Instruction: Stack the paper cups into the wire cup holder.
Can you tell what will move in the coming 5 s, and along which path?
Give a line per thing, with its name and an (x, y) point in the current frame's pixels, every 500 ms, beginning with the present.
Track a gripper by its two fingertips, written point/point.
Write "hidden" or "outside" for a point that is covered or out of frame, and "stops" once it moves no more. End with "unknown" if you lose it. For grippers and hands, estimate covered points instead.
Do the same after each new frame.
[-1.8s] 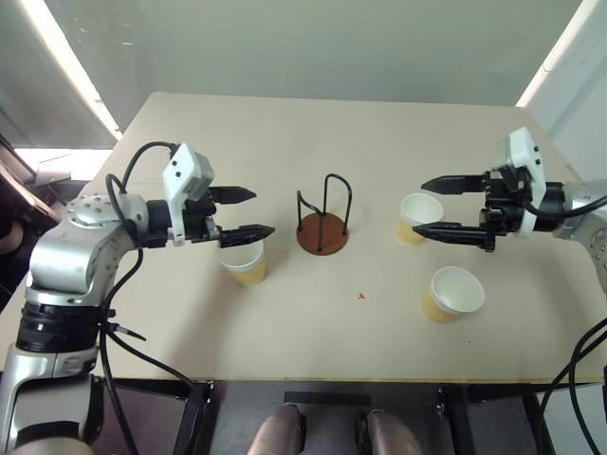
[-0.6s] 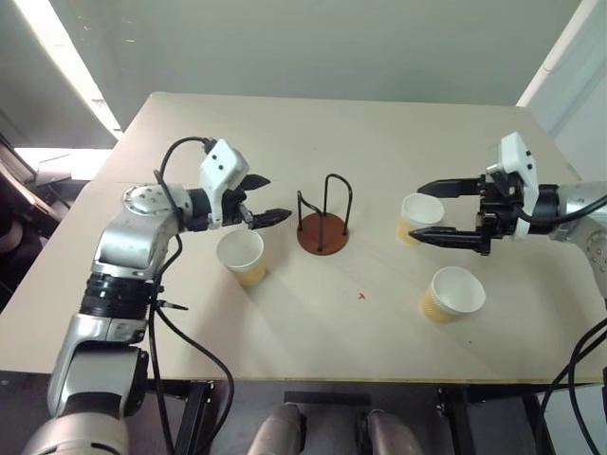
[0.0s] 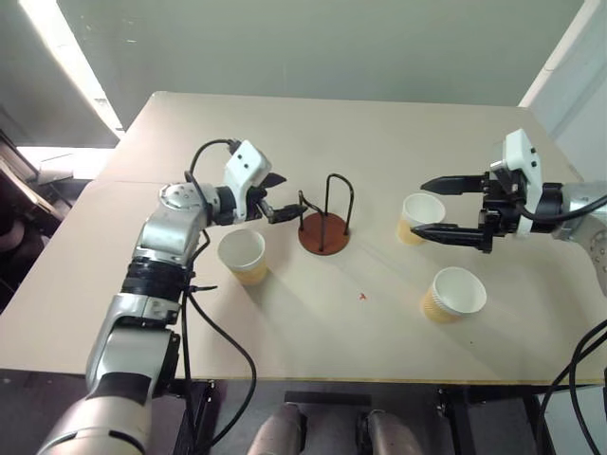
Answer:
wire cup holder with wooden base: (323, 220) (334, 235) (345, 250) (360, 273) stops
yellow paper cup: (419, 218) (419, 218) (419, 218) (419, 218) (419, 218) (419, 218) (419, 218) (419, 218) (416, 221) (414, 201) (396, 201)
left gripper: (287, 179)/(307, 208) (311, 198)/(323, 216) (335, 216)/(338, 224) (356, 239)/(357, 244) (356, 234)/(354, 250) (320, 208)/(319, 235) (287, 195)/(288, 237) (280, 197)/(280, 246) (280, 200)/(279, 249) stops
right gripper: (420, 187)/(410, 229) (434, 187)/(423, 231) (447, 187)/(436, 232) (456, 191)/(445, 239) (456, 189)/(444, 236) (441, 186)/(430, 231) (427, 195)/(422, 237) (418, 210)/(419, 245) (418, 217)/(419, 233) (425, 198)/(425, 204) (411, 195)/(412, 202)

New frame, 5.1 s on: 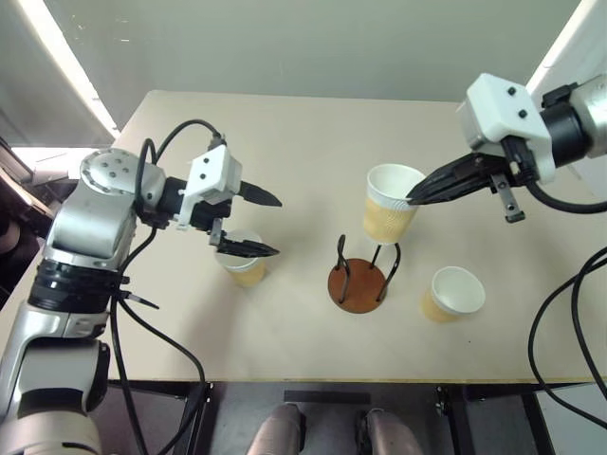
yellow paper cup: (392, 203) (376, 209) (369, 251) (366, 267) stops
yellow paper cup: (243, 258) (243, 258) (243, 258) (243, 258) (243, 258) (243, 258) (243, 258) (271, 235) (338, 178) (359, 192) (368, 224)
left gripper: (283, 205)/(280, 252) (286, 208)/(283, 255) (286, 208)/(283, 256) (282, 213)/(276, 263) (267, 228)/(263, 276) (258, 243)/(257, 282) (248, 257)/(250, 287) (274, 248)/(278, 259) (335, 188)/(343, 207) (355, 201)/(361, 220) (364, 232)/(367, 249)
right gripper: (407, 196)/(408, 203) (390, 203)/(391, 210) (384, 216)/(390, 236) (380, 197)/(388, 241) (379, 173)/(386, 233) (386, 179)/(395, 239) (394, 184)/(403, 246) (410, 189)/(418, 250) (434, 189)/(437, 245) (443, 191)/(443, 247) (448, 194)/(446, 251)

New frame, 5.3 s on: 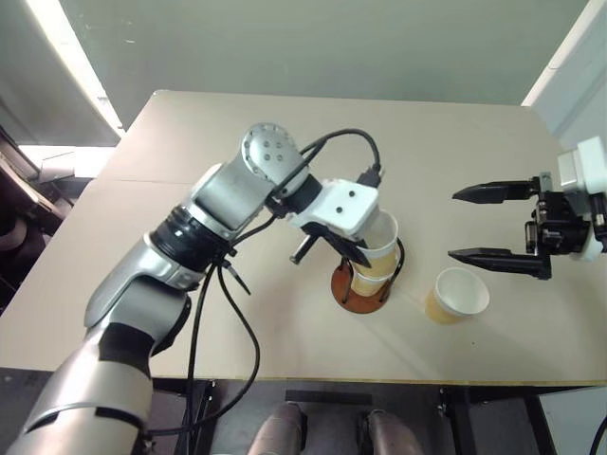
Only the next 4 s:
yellow paper cup: (374, 243) (371, 249) (370, 256) (368, 262) stops
yellow paper cup: (453, 294) (453, 294) (453, 294) (453, 294) (448, 285) (443, 245) (410, 204) (383, 216) (377, 239)
left gripper: (370, 250)/(371, 266) (349, 238)/(348, 264) (324, 219)/(321, 258) (300, 201)/(293, 252) (298, 202)/(293, 253) (289, 206)/(284, 256) (280, 210)/(274, 260) stops
right gripper: (451, 196)/(448, 253) (450, 220)/(447, 275) (447, 249)/(446, 301) (444, 278)/(446, 328) (443, 287)/(441, 309) (442, 256)/(437, 265) (415, 215)/(408, 227) (390, 226)/(384, 239) (384, 248)/(379, 261)

